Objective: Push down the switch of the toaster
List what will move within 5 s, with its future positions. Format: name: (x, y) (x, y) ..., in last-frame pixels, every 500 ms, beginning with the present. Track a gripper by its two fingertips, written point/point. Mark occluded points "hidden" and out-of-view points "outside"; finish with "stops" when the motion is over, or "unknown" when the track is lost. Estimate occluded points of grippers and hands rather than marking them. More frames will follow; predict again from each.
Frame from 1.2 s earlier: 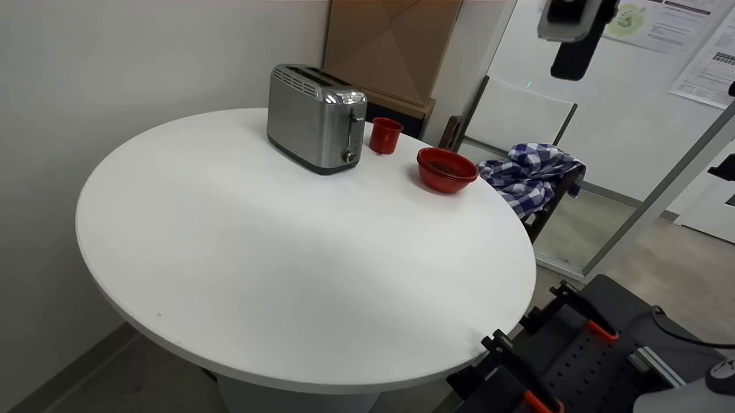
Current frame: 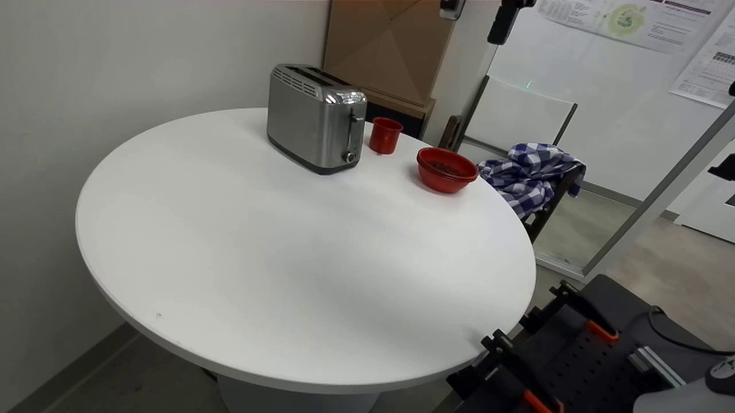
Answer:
toaster lever: (358, 118) (358, 118) (358, 118) (358, 118) (358, 118) (358, 118) (358, 118) (358, 119) (357, 126) (354, 143) (353, 147)
gripper: (493, 44)/(450, 23) (472, 51)/(430, 44) (443, 59)/(404, 63) (404, 79)/(373, 81) (368, 83)/(360, 84) (351, 91)/(350, 92) (365, 100)/(364, 100) (363, 108)/(363, 108) (353, 125)/(353, 126) (351, 141)/(350, 141) (348, 144)/(348, 144)

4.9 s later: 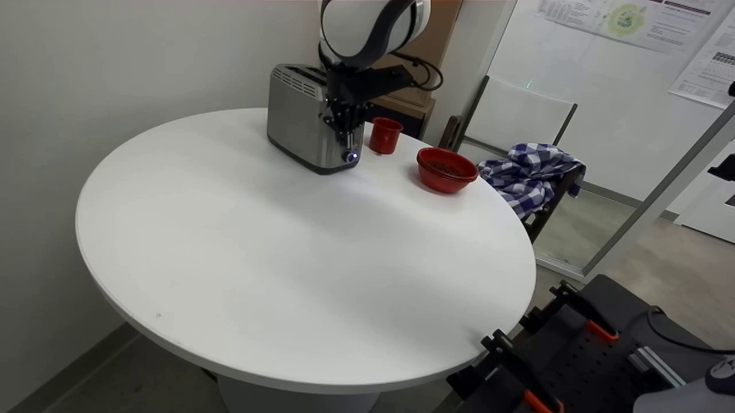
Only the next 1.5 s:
gripper: (348, 144)/(348, 144) (353, 143)/(341, 146) (406, 102)/(376, 106) (459, 90)/(430, 93)

